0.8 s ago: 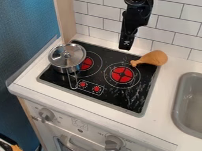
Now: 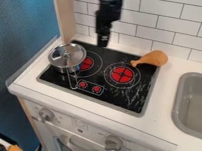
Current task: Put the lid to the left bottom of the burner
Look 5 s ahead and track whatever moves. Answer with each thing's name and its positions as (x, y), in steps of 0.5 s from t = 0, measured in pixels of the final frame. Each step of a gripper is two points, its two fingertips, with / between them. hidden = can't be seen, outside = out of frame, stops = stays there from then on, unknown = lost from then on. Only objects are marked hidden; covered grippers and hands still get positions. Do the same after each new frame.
round steel lid: (67, 55) (67, 55) (67, 55) (67, 55) (68, 55) (68, 53) (71, 41) (92, 64) (113, 87) (131, 105) (133, 104)
black robot gripper: (102, 46)/(104, 41) (87, 51)/(87, 45) (72, 55)/(71, 49) (68, 59)/(65, 52) (68, 58)/(65, 54) (69, 55)/(66, 52) (72, 44)/(69, 40) (93, 70)/(90, 65) (114, 96)/(112, 90) (131, 116)/(129, 109) (131, 111)/(129, 105)

